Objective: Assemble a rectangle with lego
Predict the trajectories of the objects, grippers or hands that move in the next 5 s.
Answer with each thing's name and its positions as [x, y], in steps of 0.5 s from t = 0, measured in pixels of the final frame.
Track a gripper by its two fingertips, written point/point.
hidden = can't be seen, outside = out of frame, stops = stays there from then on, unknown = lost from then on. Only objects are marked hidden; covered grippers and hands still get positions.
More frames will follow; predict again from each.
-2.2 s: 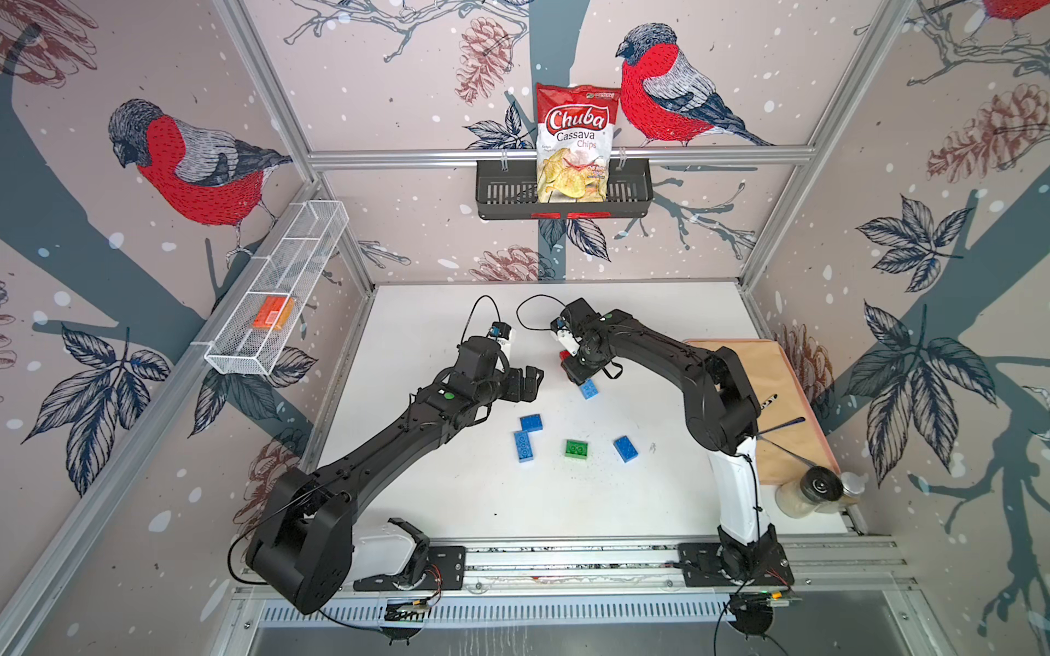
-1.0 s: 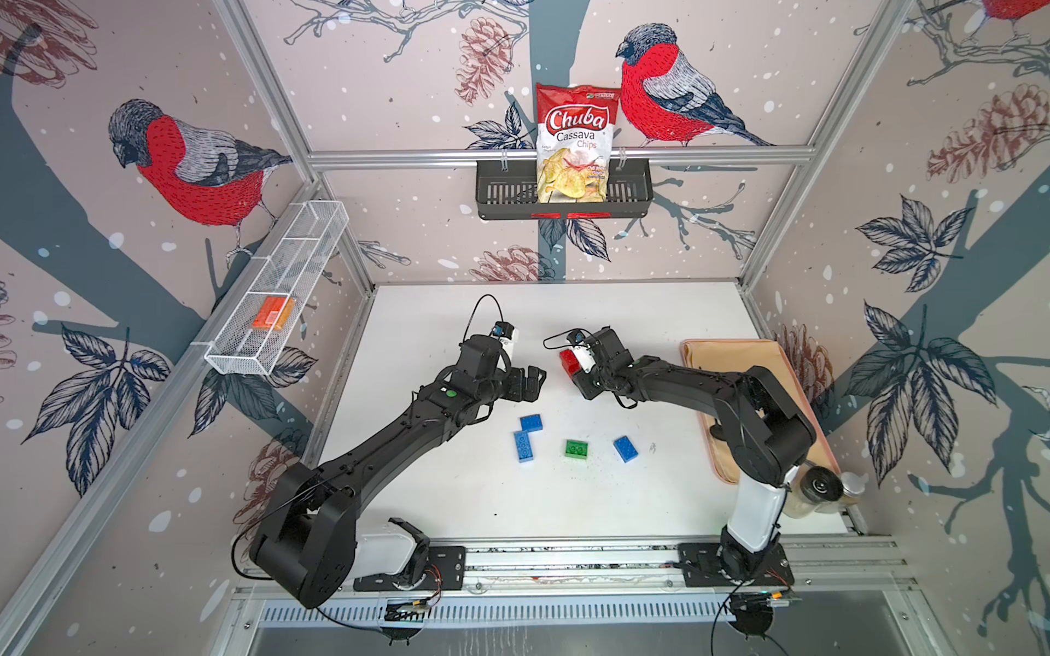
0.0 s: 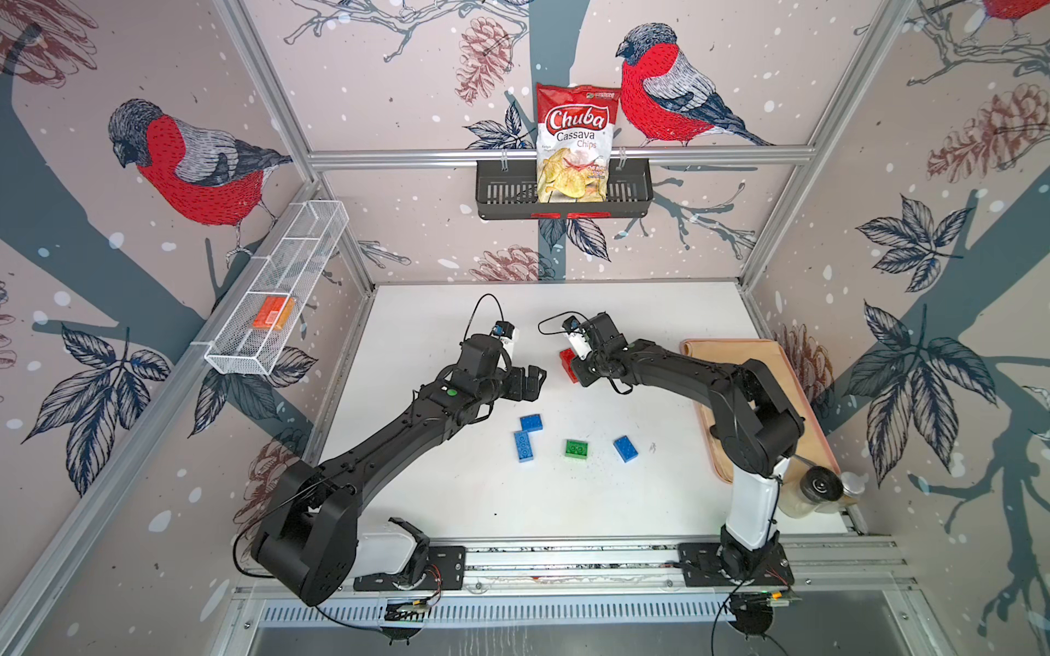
robot's left gripper: [509, 368]/[544, 374] [509, 369]/[544, 375] [508, 369]/[543, 374] [508, 369]/[543, 374] [508, 369]/[543, 374] [508, 369]/[543, 374] [508, 369]/[543, 375] [507, 369]/[542, 374] [506, 370]/[542, 375] [542, 390]/[576, 407] [525, 410]/[556, 430]
robot's right gripper: [573, 368]/[582, 362] [572, 369]/[580, 363] [572, 367]/[581, 361] [571, 365]/[580, 358] [570, 363]/[578, 357] [569, 362]/[577, 356] [568, 362]/[576, 355] [571, 369]/[586, 359] [585, 346]/[607, 336] [638, 349]/[659, 351] [647, 357]/[666, 361]

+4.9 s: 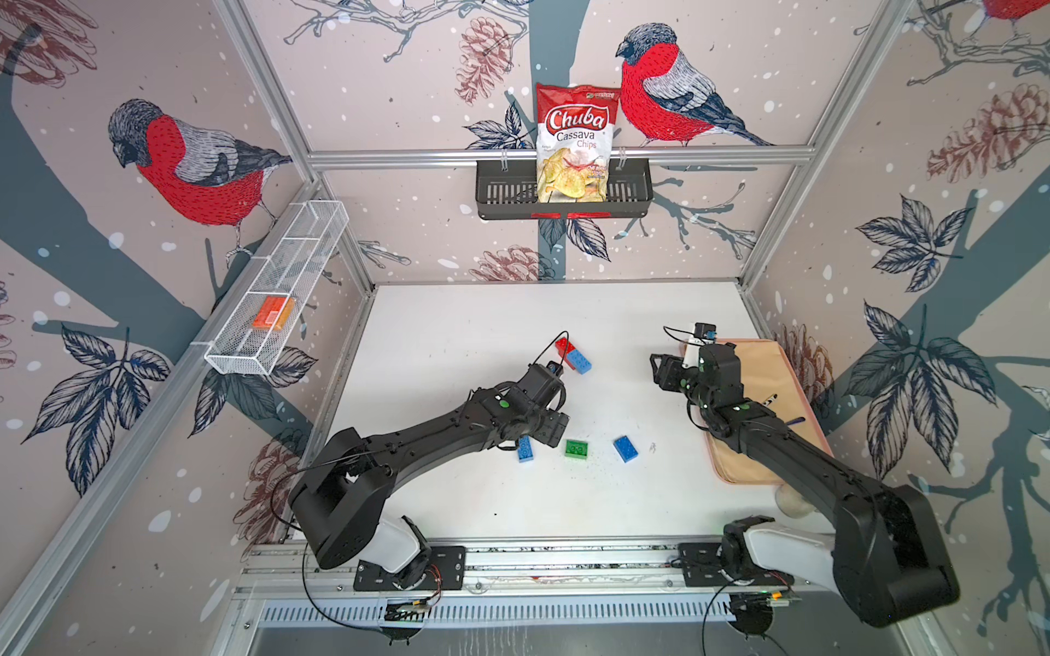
robot's left gripper: [529, 408]/[561, 425] [518, 418]/[541, 446] [515, 409]/[528, 424] [529, 406]/[537, 415] [520, 410]/[532, 422] [520, 416]/[527, 421] [525, 389]/[535, 393] [513, 404]/[525, 404] [509, 404]/[528, 404] [496, 373]/[521, 373] [495, 373]/[521, 373]
robot's right gripper: [651, 358]/[671, 361] [639, 359]/[656, 362] [637, 359]/[654, 362] [635, 360]/[652, 362] [634, 360]/[651, 363] [633, 361]/[650, 363] [633, 361]/[650, 364] [632, 362]/[649, 365] [627, 362]/[645, 364] [566, 365]/[589, 356] [564, 370]/[585, 358]

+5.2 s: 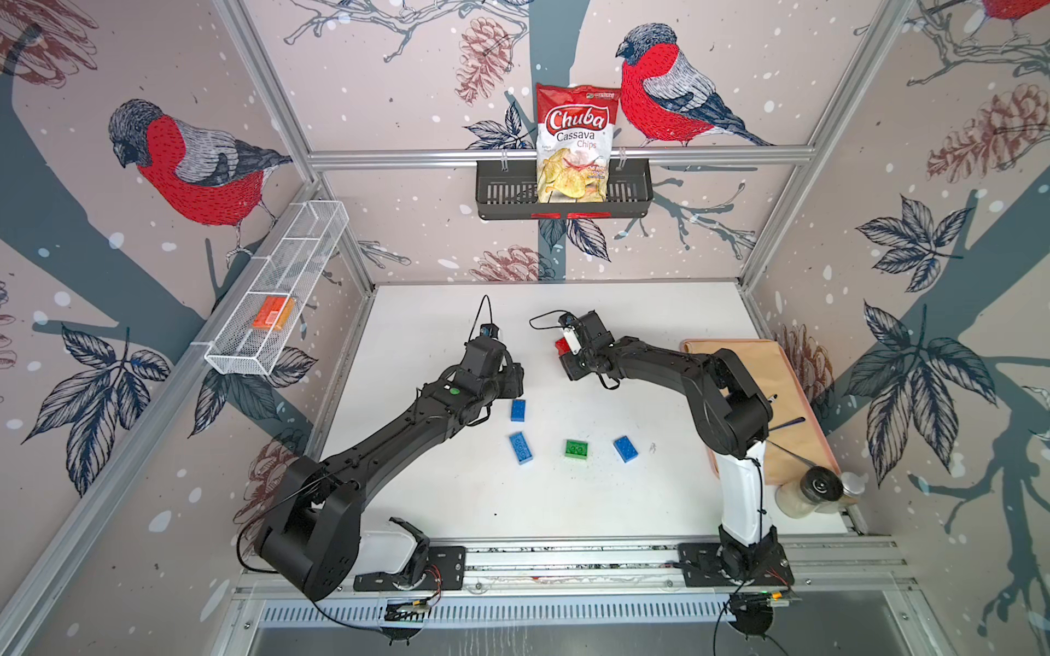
red lego brick: [564, 351] [592, 344] [622, 351] stops
light blue lego brick: [520, 446] [520, 446] [520, 446] [520, 446] [520, 446] hidden [525, 446] [536, 431] [556, 392] [565, 399] [566, 401]
robot's left gripper: [496, 372]/[522, 372] [496, 373]/[522, 373] [498, 379]/[524, 378] [499, 385]/[526, 384] [508, 411]/[535, 411] [505, 458]/[536, 453] [515, 451]/[535, 446] [535, 433]/[544, 433] [553, 389]/[560, 390] [563, 398]/[567, 400] [564, 399]/[568, 402]
robot's right gripper: [563, 365]/[581, 355] [593, 357]/[605, 354] [620, 365]/[633, 364] [619, 365]/[637, 365] [619, 351]/[640, 351] [613, 363]/[634, 362] [610, 366]/[630, 364] [615, 363]/[634, 363] [606, 392]/[621, 379] [569, 421]/[581, 385] [560, 421]/[573, 385]

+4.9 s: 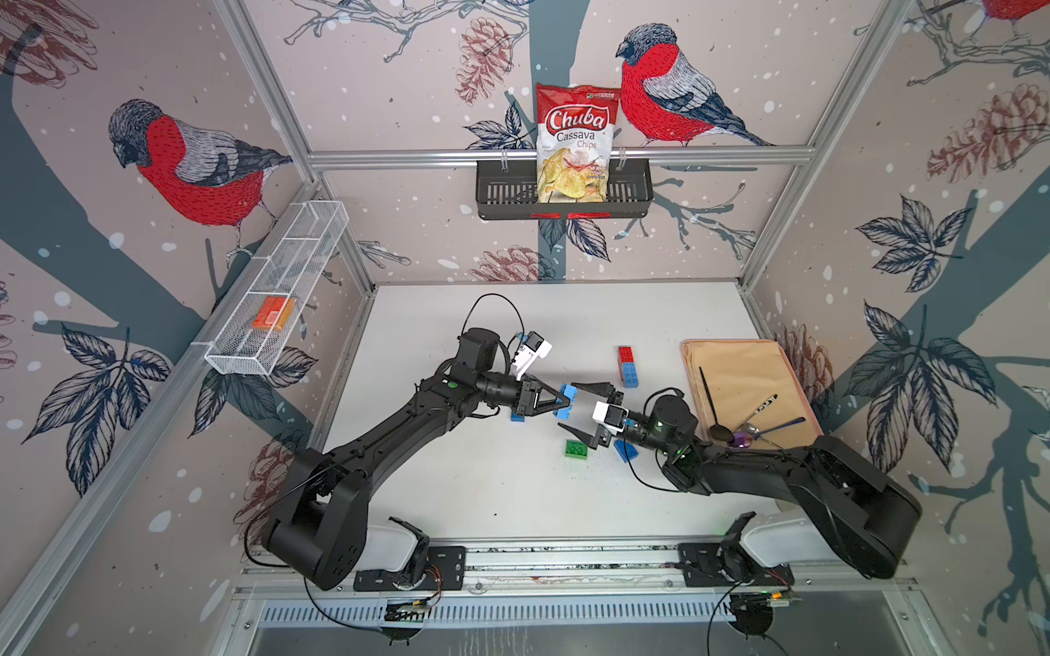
light blue lego brick: [566, 402] [566, 400] [565, 399] [568, 386] [579, 359] hidden hidden hidden [584, 407] hidden hidden
robot's left gripper: [563, 399]/[567, 402] [564, 398]/[568, 401] [563, 398]/[568, 401] [518, 358]/[541, 367] [478, 349]/[513, 354] [480, 357]/[516, 362] [484, 362]/[521, 368] [484, 363]/[522, 370] [517, 377]/[552, 394] [571, 439]/[601, 458] [565, 446]/[595, 461]
robot's right gripper: [559, 423]/[571, 386] [559, 417]/[571, 386] [558, 415]/[570, 386] [563, 404]/[577, 377] [569, 373]/[588, 354] [569, 396]/[591, 385] [576, 414]/[597, 401] [571, 415]/[603, 396] [593, 378]/[629, 365] [662, 351]/[698, 357] [656, 348]/[690, 354]

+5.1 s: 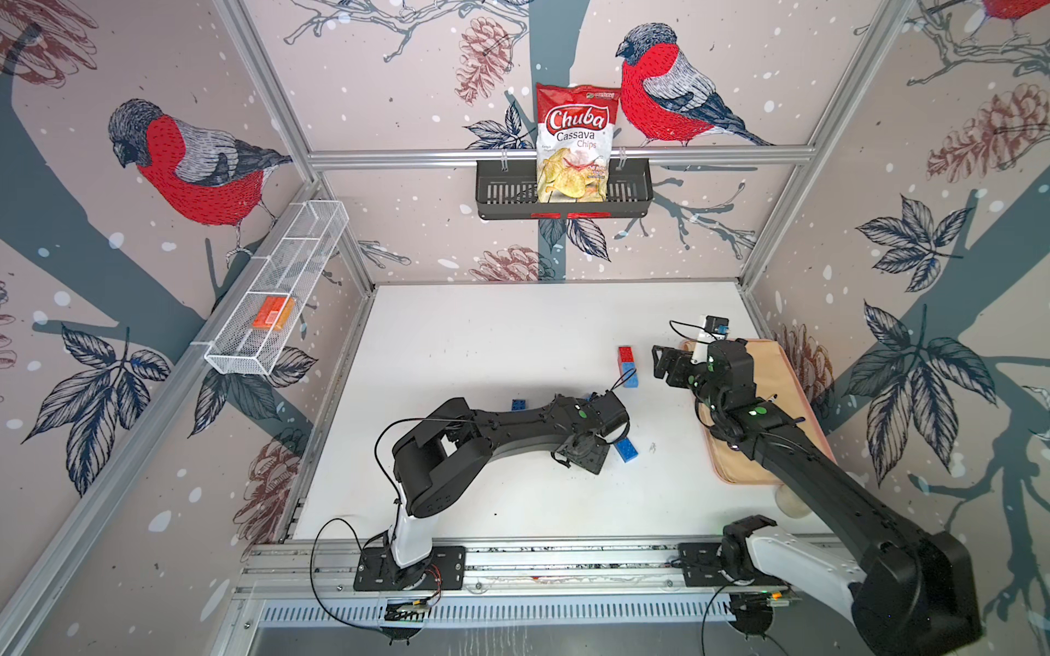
green lego brick: hidden hidden hidden hidden [543, 379] [551, 391] [556, 397] [558, 400] [557, 400] [556, 391] [556, 379]
robot's left gripper: [564, 445]/[594, 459] [550, 434]/[579, 448] [558, 437]/[572, 446] [558, 417]/[568, 421] [542, 375]/[549, 378] [550, 391]/[553, 393] [552, 394]/[556, 396] [554, 396]/[558, 397] [554, 394]/[559, 396] [548, 380]/[560, 387] [477, 355]/[507, 357]
robot's right gripper: [655, 348]/[689, 354] [651, 349]/[685, 354] [650, 349]/[683, 354] [647, 349]/[681, 352] [594, 400]/[621, 374] [560, 424]/[582, 381] [553, 417]/[567, 386] [548, 410]/[557, 390] [549, 406]/[556, 391] [549, 403]/[557, 389] [549, 375]/[559, 364]

